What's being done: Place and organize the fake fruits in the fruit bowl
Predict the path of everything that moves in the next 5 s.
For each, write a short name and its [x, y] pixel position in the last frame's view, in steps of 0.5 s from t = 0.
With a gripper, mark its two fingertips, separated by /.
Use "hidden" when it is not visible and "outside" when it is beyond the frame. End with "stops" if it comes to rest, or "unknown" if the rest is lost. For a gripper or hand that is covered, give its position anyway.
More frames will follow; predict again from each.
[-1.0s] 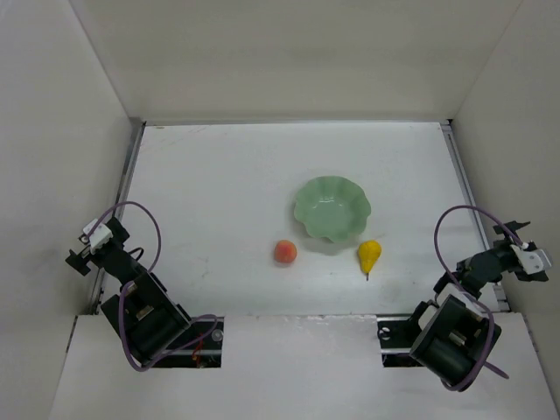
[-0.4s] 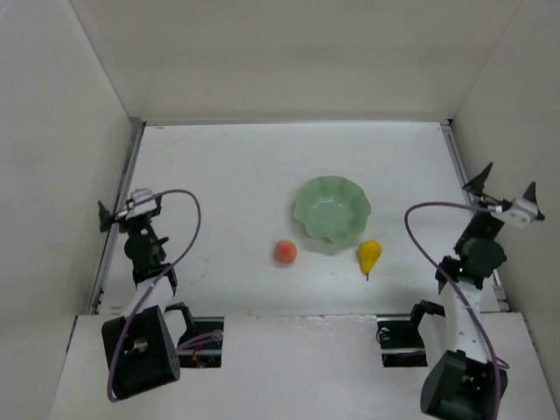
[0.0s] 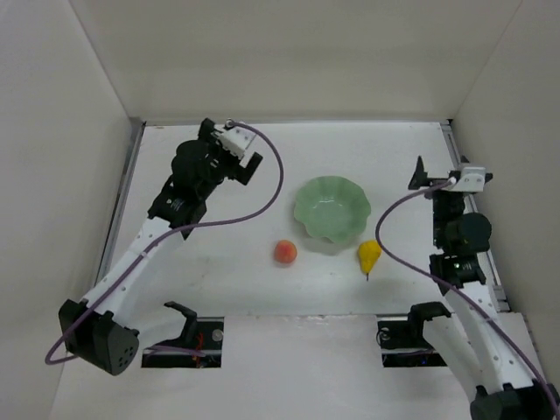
yellow pear: [369, 255] [369, 255] [369, 255] [370, 255] [374, 246] [374, 246] [374, 246] [384, 239] [354, 220] [330, 203] [329, 207]
robot's left gripper: [223, 134]/[254, 156] [266, 225]/[281, 251] [270, 222]/[286, 247] [264, 218]/[282, 242] [267, 219]/[284, 245] [279, 222]/[293, 250] [270, 217]/[286, 244] [268, 216]/[284, 242] [279, 224]/[292, 253] [285, 237]/[295, 265] [286, 247]/[291, 261]
robot's right gripper: [421, 155]/[462, 155] [359, 216]/[388, 215] [359, 244]/[386, 254] [361, 252]/[386, 262] [383, 245]/[389, 247] [375, 237]/[400, 247] [362, 241]/[389, 249] [374, 235]/[391, 242] [353, 203]/[371, 208] [325, 198]/[352, 204] [342, 186]/[369, 193]

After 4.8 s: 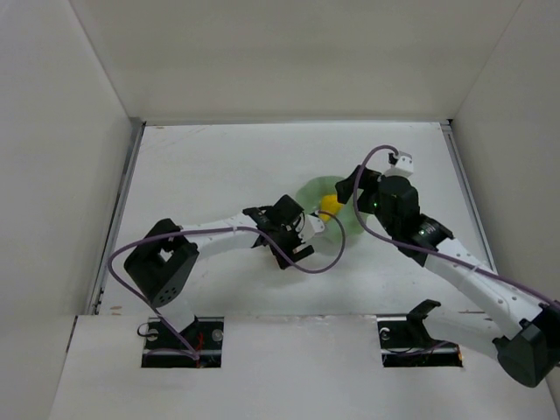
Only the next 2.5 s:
robot's left gripper: [284, 243]/[293, 264] [272, 212]/[281, 228] [327, 183]/[335, 200] [332, 182]/[345, 210] [224, 165]/[252, 180] [157, 195]/[190, 192]
robot's right gripper: [338, 183]/[365, 190] [354, 180]/[381, 189] [426, 181]/[451, 201] [418, 188]/[444, 207] [406, 199]/[432, 215] [410, 200]/[435, 217]

